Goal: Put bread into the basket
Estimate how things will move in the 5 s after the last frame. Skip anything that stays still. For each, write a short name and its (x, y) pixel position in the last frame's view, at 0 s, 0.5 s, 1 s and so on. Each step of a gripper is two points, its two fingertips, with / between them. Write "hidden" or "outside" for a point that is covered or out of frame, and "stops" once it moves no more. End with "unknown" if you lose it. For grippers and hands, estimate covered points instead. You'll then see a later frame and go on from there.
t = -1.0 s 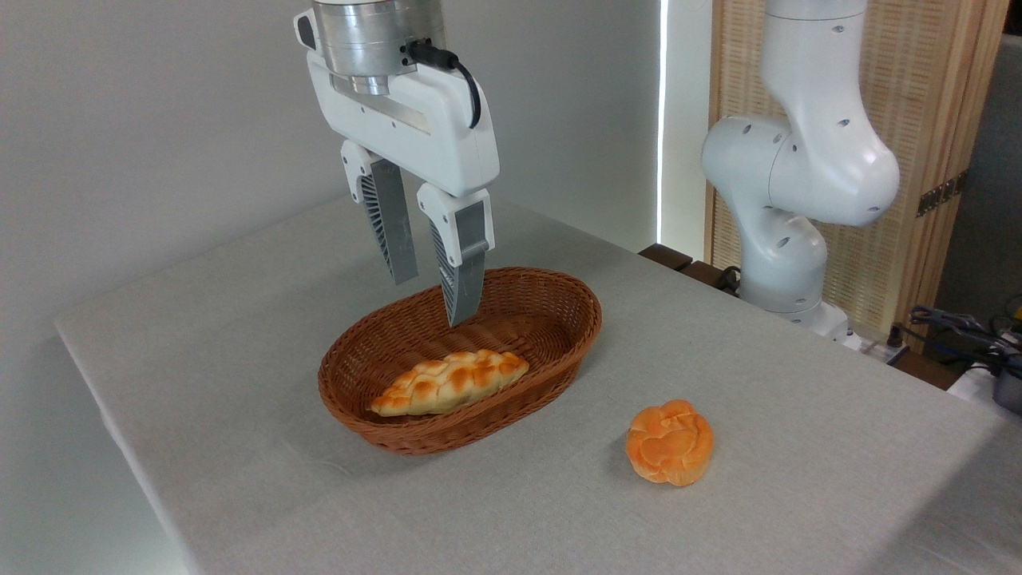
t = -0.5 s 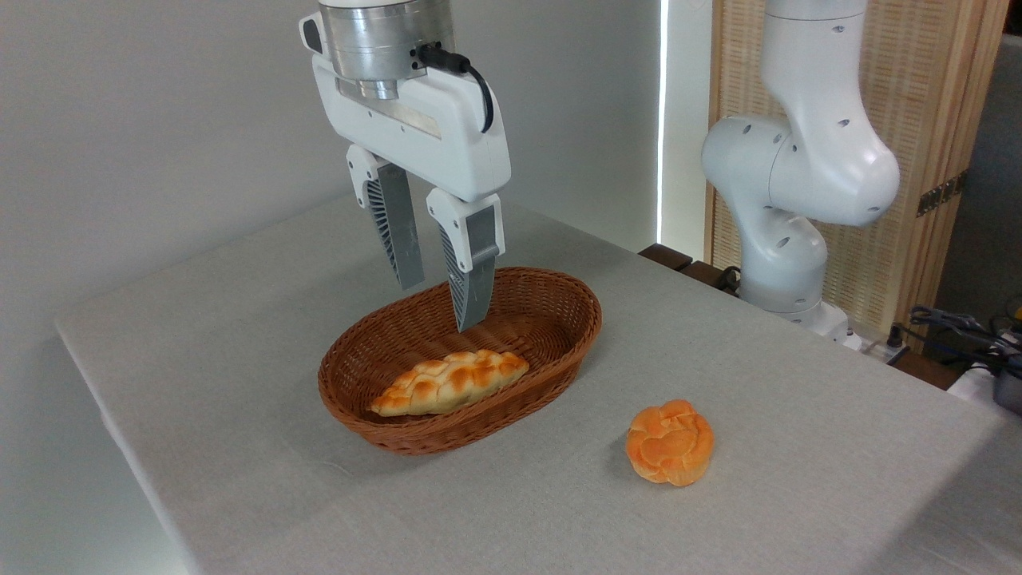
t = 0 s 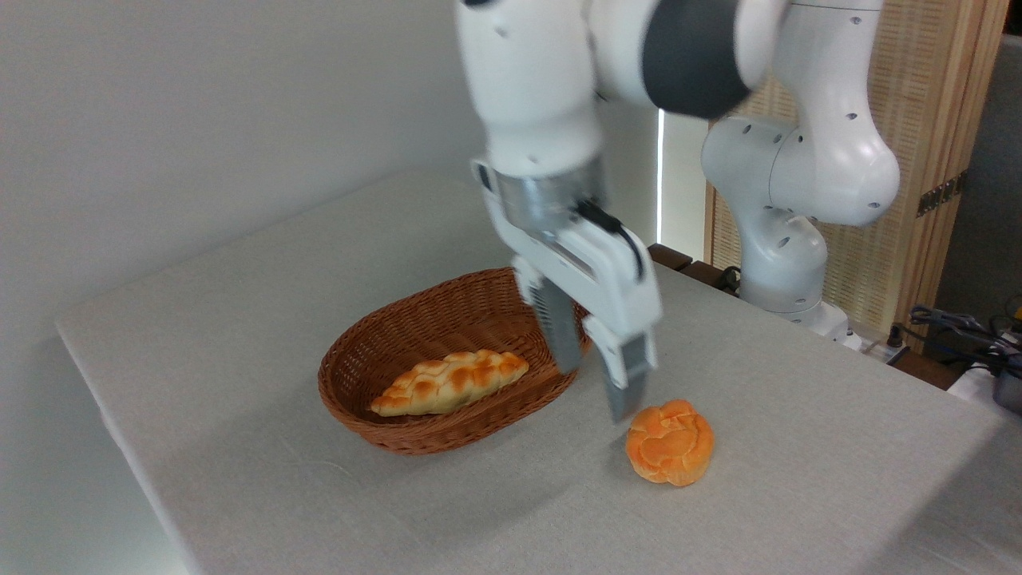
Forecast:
round orange bread roll: (669, 442) (675, 444) (674, 445) (670, 444) (657, 431) (639, 413) (607, 377) (530, 304) (494, 296) (494, 313) (487, 321)
robot gripper: (570, 371)/(624, 420) (645, 391)/(695, 447) (645, 395)/(690, 451) (655, 411)/(680, 442) (650, 405)/(662, 420) (631, 379)/(642, 393) (601, 338)/(610, 351) (526, 270)/(532, 281) (484, 269)/(492, 278) (467, 276)/(480, 288) (420, 256)/(447, 276)

